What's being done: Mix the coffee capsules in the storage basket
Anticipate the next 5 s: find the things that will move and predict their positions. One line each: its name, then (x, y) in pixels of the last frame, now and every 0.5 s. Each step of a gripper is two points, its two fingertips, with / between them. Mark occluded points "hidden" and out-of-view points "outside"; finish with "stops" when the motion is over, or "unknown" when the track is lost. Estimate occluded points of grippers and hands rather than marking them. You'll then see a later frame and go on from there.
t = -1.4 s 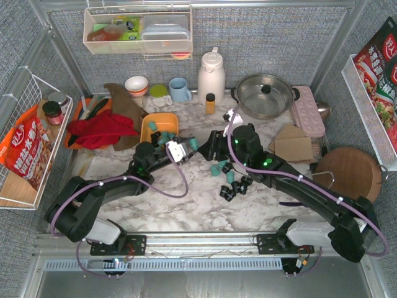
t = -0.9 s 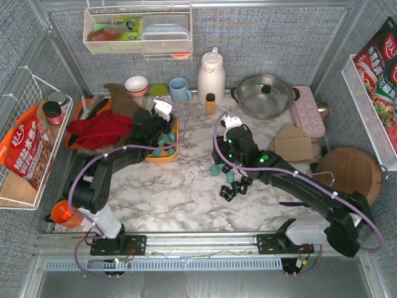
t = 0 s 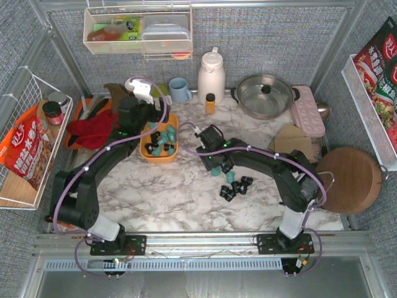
teal coffee capsule: (215, 170) (214, 166) (213, 162) (212, 158) (205, 154) (199, 151) (192, 148) (171, 137) hidden (159, 136) (158, 134)
robot's left gripper: (151, 103)/(171, 107) (145, 117)/(164, 115) (158, 121)/(175, 123) (194, 143)/(204, 162) (201, 148)/(209, 171) (204, 153)/(207, 164) (195, 143)/(201, 154) (163, 123)/(173, 128) (159, 121)/(168, 124) (148, 116)/(167, 118) (143, 113)/(162, 111)
robot's right gripper: (208, 165)/(216, 160) (212, 169)/(218, 166) (211, 164)/(215, 163) (211, 151)/(215, 150) (198, 157)/(202, 156) (195, 159)/(199, 157) (206, 154)/(216, 150) (222, 157)/(236, 153) (222, 159)/(237, 155) (219, 166)/(232, 162) (218, 164)/(228, 162)

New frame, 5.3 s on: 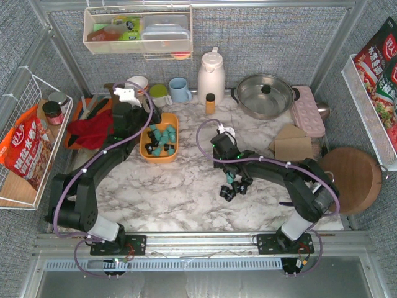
teal coffee capsule: hidden hidden hidden hidden hidden (213, 145) (201, 152) (193, 151) (190, 147) hidden hidden
robot's left gripper: (142, 112)/(161, 109) (142, 111)/(161, 108) (141, 116)/(157, 112) (140, 115)/(155, 109) (150, 115)/(166, 114) (186, 136)/(196, 155) (197, 140)/(204, 163) (199, 146)/(203, 160) (187, 136)/(194, 146) (154, 122)/(165, 128) (147, 118)/(164, 124)
robot's right gripper: (217, 160)/(225, 159) (221, 159)/(226, 159) (219, 156)/(224, 156) (219, 158)/(225, 158) (219, 152)/(224, 151) (211, 151)/(215, 149) (196, 158)/(200, 155) (192, 158)/(196, 155) (201, 156)/(212, 149) (217, 159)/(230, 153) (220, 170)/(233, 164)

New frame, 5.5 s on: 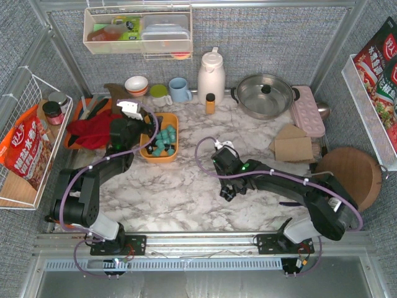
teal coffee capsule: hidden hidden hidden (209, 161) (204, 162) (194, 145) hidden (164, 136) stops
robot's left gripper: (144, 113)/(162, 116) (149, 114)/(167, 117) (184, 133)/(196, 150) (208, 152)/(212, 176) (210, 156)/(213, 174) (195, 135)/(200, 146) (161, 114)/(171, 121) (147, 113)/(163, 119) (162, 104)/(180, 113) (177, 118)/(192, 132) (205, 146)/(208, 169)
robot's right gripper: (224, 178)/(234, 175) (228, 179)/(234, 177) (227, 166)/(232, 165) (209, 166)/(213, 164) (201, 168)/(205, 166) (204, 162)/(215, 157) (210, 162)/(223, 157) (218, 168)/(231, 163) (225, 171)/(238, 166) (225, 168)/(232, 166) (221, 158)/(230, 155)

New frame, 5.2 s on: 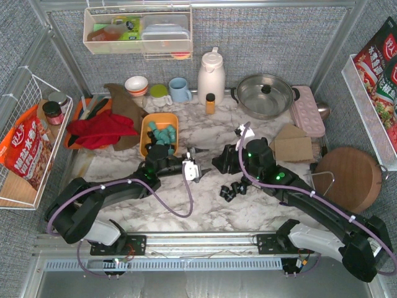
black coffee capsule: (216, 161) (212, 160) (211, 159) (195, 137) (166, 129) (160, 128) (161, 125) stops
black coffee capsule: (225, 191) (225, 191) (225, 191) (225, 191) (225, 191) hidden hidden hidden hidden (221, 163) (213, 157)
robot's left gripper: (209, 150)/(212, 169) (214, 154)/(216, 165) (216, 157)/(217, 163) (201, 137)/(204, 143) (156, 116)/(170, 125) (144, 104)/(164, 111) (155, 104)/(175, 114) (153, 103)/(174, 112) (155, 106)/(175, 116) (190, 128)/(200, 150) (209, 146)/(212, 164)
robot's right gripper: (214, 162)/(222, 160) (206, 162)/(214, 160) (208, 161)/(216, 159) (212, 161)/(223, 157) (220, 165)/(233, 162) (222, 189)/(234, 184) (217, 197)/(226, 184) (221, 197)/(225, 185) (221, 191)/(224, 182) (218, 162)/(227, 159) (209, 157)/(216, 155)

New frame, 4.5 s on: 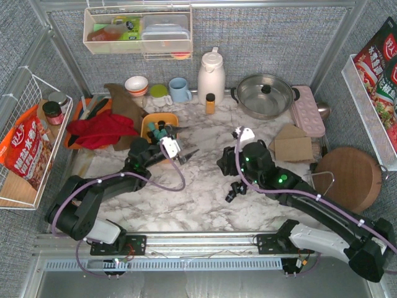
black coffee capsule: (221, 163) (213, 157) (210, 157) (210, 155) (188, 141) (168, 130) (163, 131) (167, 132) hidden (167, 132) (167, 132)
black coffee capsule: (236, 187) (236, 187) (236, 187) (236, 187) (236, 187) hidden hidden hidden hidden (220, 167) (215, 167)
robot's left gripper: (189, 128)/(199, 149) (209, 146)/(212, 164) (215, 153)/(216, 166) (215, 154)/(216, 163) (188, 127)/(192, 134) (154, 115)/(171, 125) (151, 108)/(169, 116) (160, 111)/(178, 119) (181, 119)/(195, 135) (206, 143)/(209, 166) (196, 130)/(207, 151)
robot's right gripper: (218, 162)/(227, 159) (209, 157)/(216, 155) (206, 159)/(213, 156) (209, 159)/(218, 156) (218, 163)/(231, 158) (218, 182)/(232, 175) (232, 188)/(241, 184) (230, 183)/(237, 181) (226, 181)/(232, 180) (226, 163)/(231, 162) (216, 163)/(228, 158)

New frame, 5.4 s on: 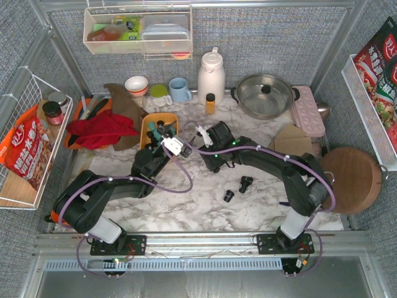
black coffee capsule: (216, 168) hidden hidden (212, 155) (204, 149) (193, 141) (182, 132) (171, 130) (163, 130) (159, 127) (159, 127)
robot's left gripper: (177, 121)/(195, 136) (173, 119)/(192, 132) (191, 128)/(205, 147) (212, 146)/(218, 170) (212, 147)/(218, 169) (213, 151)/(216, 164) (190, 127)/(197, 137) (159, 115)/(168, 120) (152, 116)/(169, 125) (145, 99)/(165, 104) (144, 106)/(163, 108)
robot's right gripper: (208, 166)/(217, 159) (210, 169)/(214, 166) (214, 159)/(219, 156) (210, 154)/(214, 152) (205, 160)/(209, 158) (206, 159)/(213, 157) (221, 159)/(234, 154) (231, 164)/(244, 159) (229, 169)/(243, 164) (225, 184)/(236, 178) (217, 198)/(228, 188)

